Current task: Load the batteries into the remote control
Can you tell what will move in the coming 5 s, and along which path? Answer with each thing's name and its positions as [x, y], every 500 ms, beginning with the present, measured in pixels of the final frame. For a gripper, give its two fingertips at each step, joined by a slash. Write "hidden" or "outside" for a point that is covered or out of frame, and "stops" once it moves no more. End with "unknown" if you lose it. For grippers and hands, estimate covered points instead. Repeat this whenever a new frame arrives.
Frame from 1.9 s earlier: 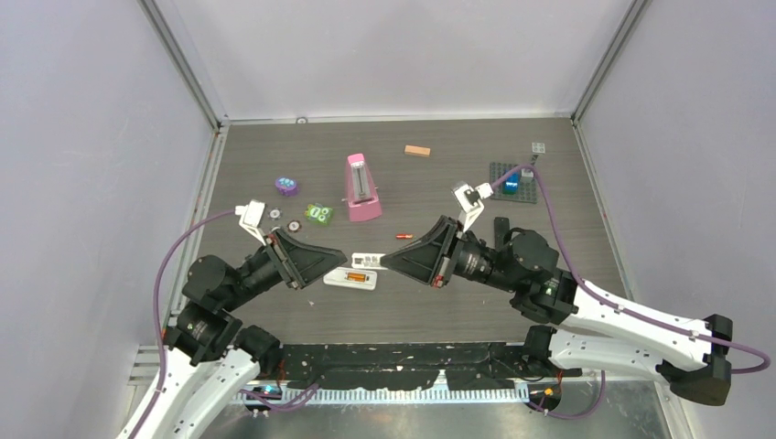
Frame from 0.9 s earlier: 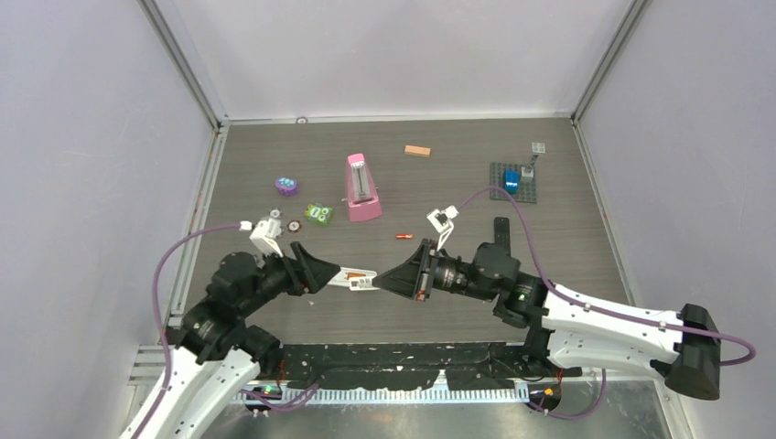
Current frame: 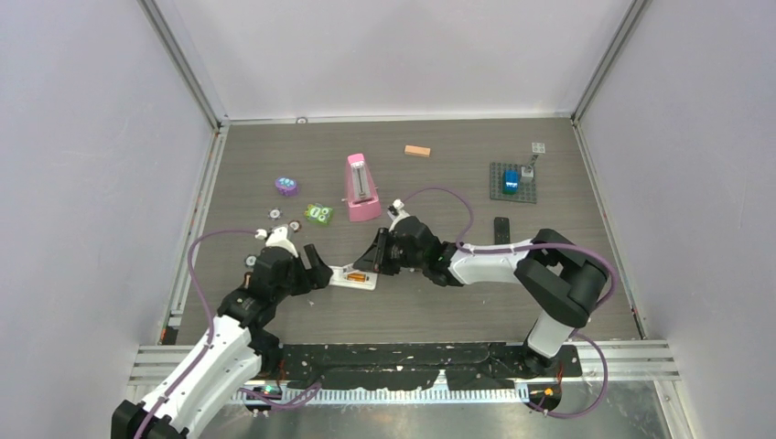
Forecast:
robot's right gripper: [355, 266]/[358, 267] [356, 269]/[358, 270] [358, 270]/[360, 271] [360, 272]/[363, 273] [360, 272]/[362, 274] [359, 274]/[365, 278] [355, 272]/[365, 277] [354, 270]/[373, 277] [362, 274]/[367, 276] [362, 276]/[364, 276] [356, 266]/[368, 266]

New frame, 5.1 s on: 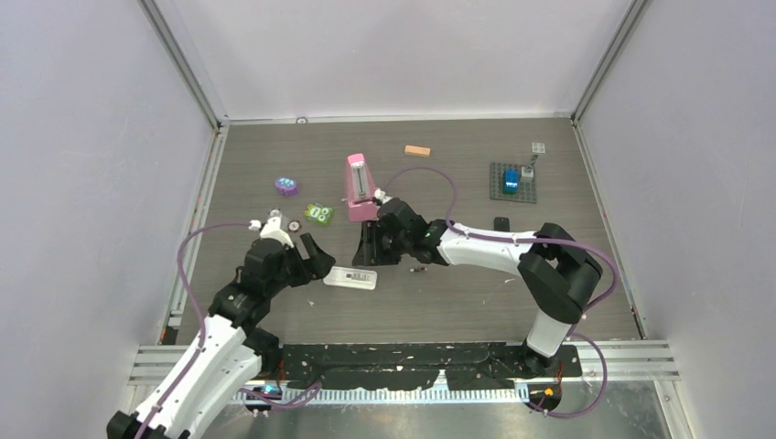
white remote control: [350, 278] [350, 278] [350, 278] [353, 278] [335, 252] [337, 254] [336, 254] [335, 253] [324, 257] [316, 260] [308, 260]
robot's left gripper: [307, 266]/[333, 258] [282, 256]/[313, 248] [276, 260]/[310, 252] [264, 256]/[299, 251] [290, 247]/[315, 259] [329, 238]/[343, 254] [342, 239]/[344, 244] [338, 240]/[343, 241] [315, 252]/[329, 244] [307, 253]/[324, 245] [297, 255]/[313, 247]
robot's right gripper: [354, 264]/[368, 264] [362, 288]/[375, 266] [363, 292]/[370, 268] [363, 290]/[370, 272] [342, 272]/[350, 259] [346, 278]/[347, 266] [345, 280]/[346, 270] [347, 279]/[355, 263] [403, 256]/[433, 250] [449, 248]/[483, 250] [476, 251]/[511, 259]

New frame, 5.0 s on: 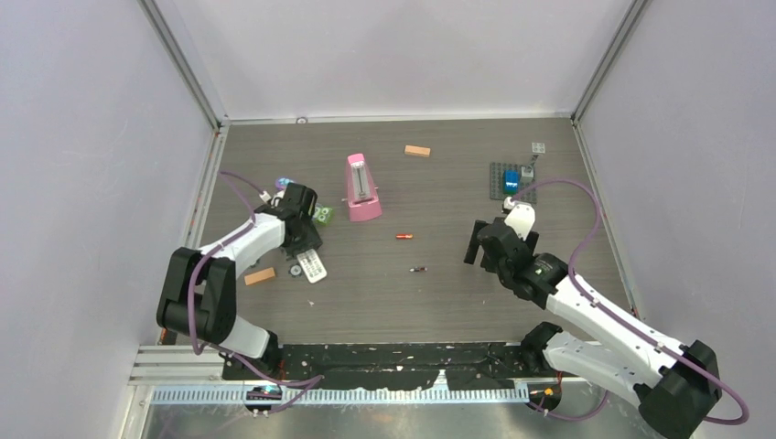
black remote control: hidden hidden [500, 243] [458, 232] [411, 234] [384, 246] [373, 245] [364, 247] [355, 247] stops
robot's left gripper: [298, 255]/[313, 247] [290, 251]/[316, 237] [283, 234]/[310, 217] [308, 244]/[333, 232] [352, 231]/[369, 226] [369, 225]/[378, 225] [379, 228]/[381, 226] [367, 233]/[372, 228] [354, 238]/[361, 232] [353, 243]/[360, 237] [350, 243]/[356, 242]
robot's right gripper: [473, 249]/[509, 256] [489, 262]/[523, 271] [490, 257]/[510, 262] [467, 257]/[480, 259] [418, 256]/[419, 254] [394, 269]/[390, 268] [385, 265]/[382, 266] [380, 247]/[386, 246] [359, 268]/[381, 256] [362, 279]/[367, 276] [363, 280]/[367, 277]

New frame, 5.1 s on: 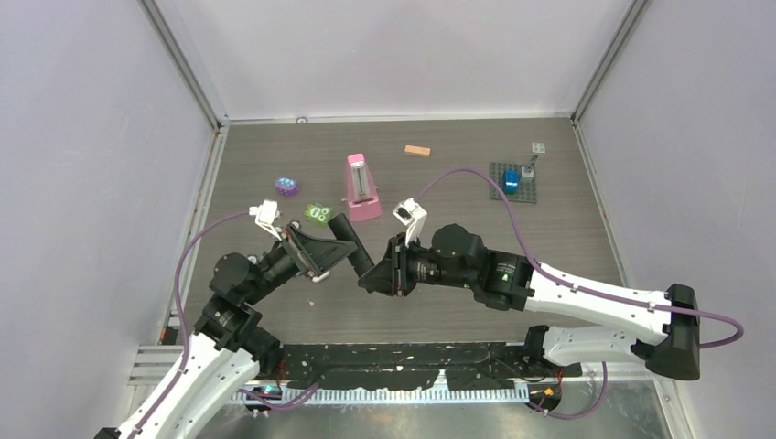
black remote control: [354, 252] [347, 257] [353, 252] [353, 251] [349, 249] [346, 248] [345, 251] [346, 261] [350, 269] stops
black battery cover: [365, 272] [359, 278] [366, 272] [366, 271] [364, 268] [361, 266] [376, 256] [440, 258] [462, 265] stops
robot's left gripper: [351, 242]/[355, 242] [357, 237]/[357, 238] [359, 234]/[360, 234] [357, 232]/[358, 231] [352, 230]/[353, 229] [347, 229]/[349, 229] [346, 235]/[349, 234] [350, 246]/[353, 246] [358, 255]/[361, 256] [363, 258]/[365, 260] [363, 261]/[365, 263]
robot's right gripper: [361, 281]/[364, 279] [355, 287]/[357, 285] [362, 285]/[369, 281] [368, 273]/[374, 274] [370, 274]/[374, 277] [369, 272]/[371, 273] [379, 260]/[380, 260] [446, 260]/[448, 262] [459, 272]/[472, 282] [450, 254]/[473, 255] [418, 266]/[436, 253]

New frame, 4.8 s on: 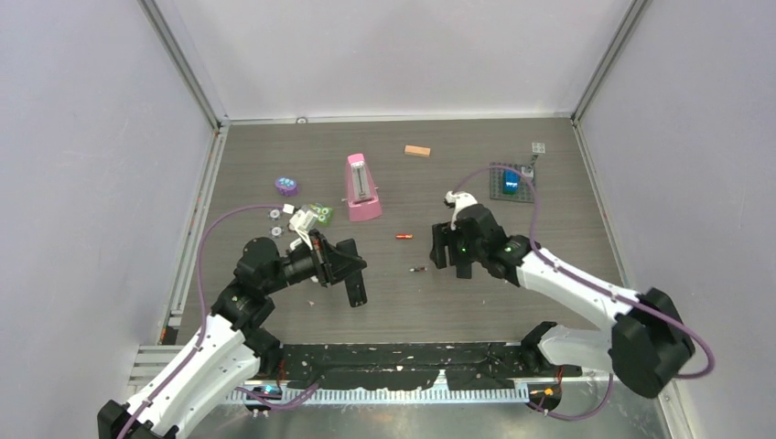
black remote control: [352, 273] [350, 274] [349, 274] [347, 272] [347, 269] [349, 261] [352, 252] stops
small dark battery: [417, 269] hidden hidden hidden hidden [384, 245] hidden hidden [366, 270] stops
robot's left gripper: [363, 260]/[365, 262] [361, 261]/[364, 264] [360, 261]/[362, 263] [359, 258]/[361, 260] [359, 257]/[361, 260] [357, 242]/[359, 244] [360, 231]/[360, 231] stops
robot's right gripper: [432, 257]/[454, 250] [410, 275]/[424, 261] [407, 270]/[419, 256] [412, 275]/[421, 262] [415, 267]/[416, 266] [392, 246]/[394, 245] [364, 263]/[366, 261] [357, 263]/[359, 261] [366, 258]/[368, 256] [364, 267]/[366, 265] [364, 270]/[367, 267]

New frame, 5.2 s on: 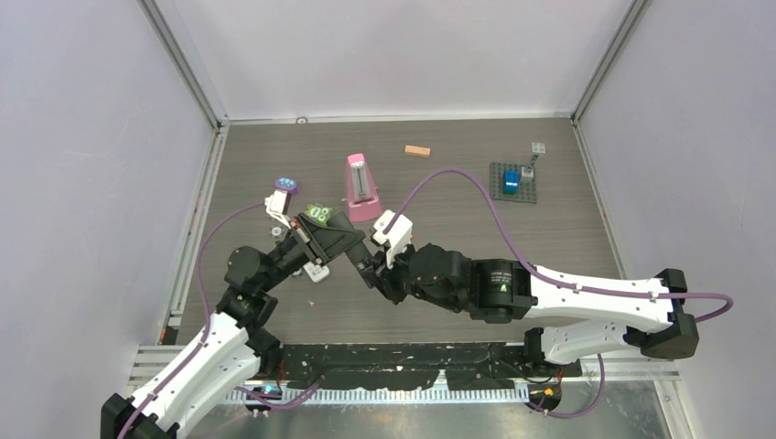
black remote control: [355, 250] [354, 247] [355, 252] [354, 253] [353, 255] [353, 256] [353, 256] [357, 256] [372, 257] [364, 262] [350, 261]
small dark battery: [367, 272] hidden [366, 275] [366, 276] hidden hidden [365, 278] [361, 276] hidden [404, 318] [404, 318]
robot's left gripper: [363, 231]/[362, 231] [362, 229]/[361, 229] [363, 234]/[362, 234] [363, 235]/[363, 236] [364, 235]/[363, 236] [363, 236]/[363, 236] [363, 236]/[363, 236] [358, 239]/[361, 238] [374, 239]/[379, 239] [361, 246]/[366, 247] [348, 238]/[353, 238]
robot's right gripper: [365, 272]/[368, 268] [359, 273]/[372, 258] [366, 258]/[397, 241] [352, 265]/[378, 258] [348, 270]/[363, 266] [348, 275]/[352, 274] [350, 271]/[366, 266] [392, 275]/[413, 271] [412, 285]/[433, 283] [412, 292]/[430, 291] [392, 304]/[413, 296]

